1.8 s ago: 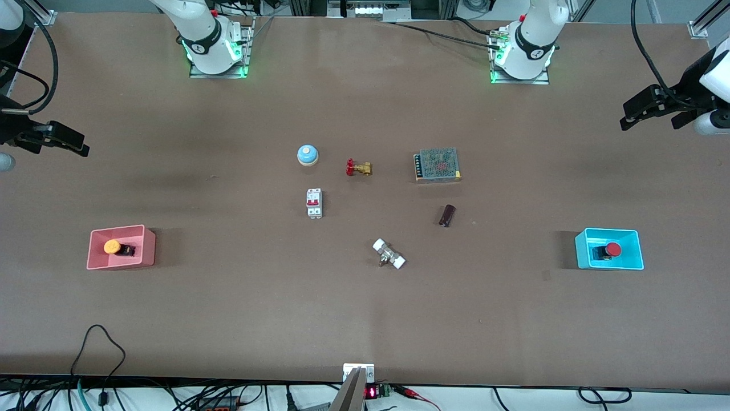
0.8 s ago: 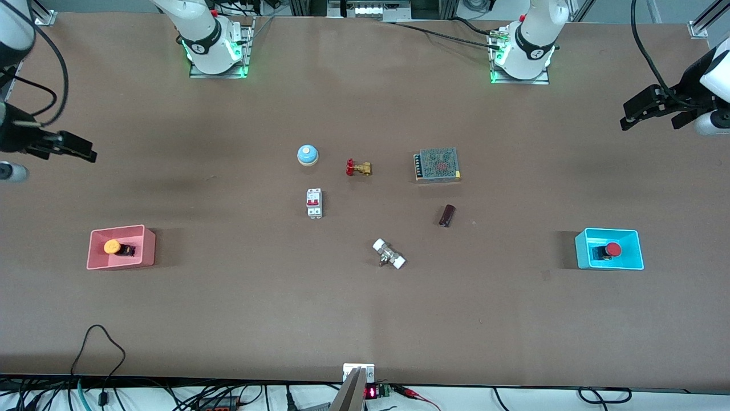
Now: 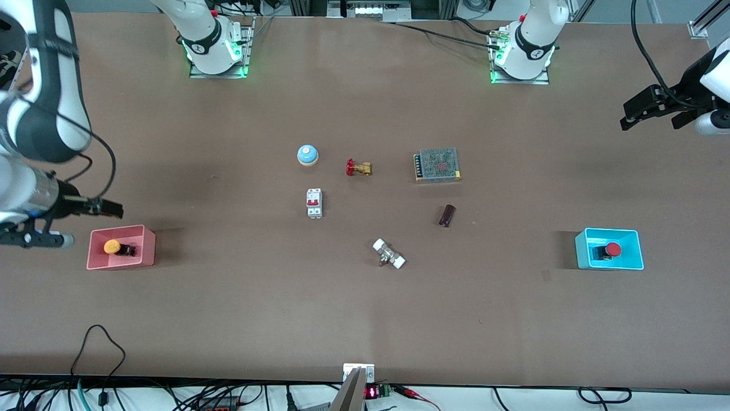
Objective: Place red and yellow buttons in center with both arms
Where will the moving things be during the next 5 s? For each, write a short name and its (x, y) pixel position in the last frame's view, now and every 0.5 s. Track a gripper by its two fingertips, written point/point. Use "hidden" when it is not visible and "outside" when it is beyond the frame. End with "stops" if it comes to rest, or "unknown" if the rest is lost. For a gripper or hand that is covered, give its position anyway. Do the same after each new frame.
yellow push button: (119, 248) (119, 248) (119, 248) (119, 248) (119, 248) (119, 248) (119, 248) (119, 248) (117, 248) (104, 245) (139, 238)
red push button: (609, 251) (609, 251) (609, 251) (609, 251) (609, 251) (609, 251) (609, 251) (609, 251) (612, 251) (620, 251) (578, 237)
robot's left gripper: (624, 127)/(671, 126) (616, 138)/(662, 137) (579, 210)/(617, 210) (606, 239)/(641, 242) (593, 250)/(625, 252) (602, 251)/(635, 252) (596, 253)/(628, 254) (596, 253)/(622, 254) (602, 254)/(614, 254) (622, 254)/(636, 255) (550, 242)/(563, 241)
robot's right gripper: (81, 212)/(119, 215) (85, 235)/(121, 238) (79, 239)/(115, 240) (87, 242)/(122, 244) (94, 242)/(127, 243) (99, 244)/(130, 245) (105, 245)/(127, 245) (106, 248)/(125, 248) (110, 248)/(123, 248) (96, 248)/(110, 247) (113, 232)/(127, 232)

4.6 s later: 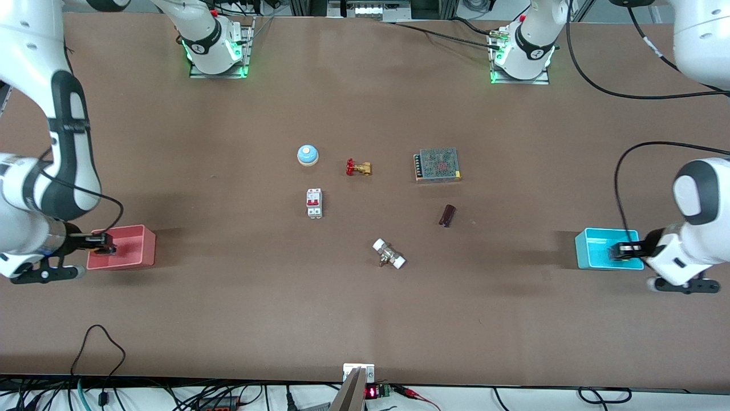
yellow push button: (102, 244) (148, 236) (194, 229) (233, 223) (242, 226) stops
red push button: (622, 251) (568, 234) (515, 217) (472, 206) (470, 214) (472, 220) stops
robot's left gripper: (615, 254)/(629, 254) (533, 235)/(546, 234) (479, 213)/(491, 212) (474, 213)/(486, 211) (465, 220)/(476, 218) (466, 224)/(478, 223) (466, 232)/(497, 227) (514, 237)/(549, 233) (560, 217)/(598, 215) (579, 207)/(619, 204) (579, 206)/(619, 204)
robot's right gripper: (92, 246)/(106, 245) (127, 232)/(140, 232) (194, 227)/(207, 226) (227, 224)/(239, 223) (235, 229)/(247, 229) (229, 230)/(253, 229) (210, 235)/(242, 236) (162, 212)/(198, 218) (107, 195)/(146, 200) (70, 188)/(109, 195) (29, 159)/(74, 165)

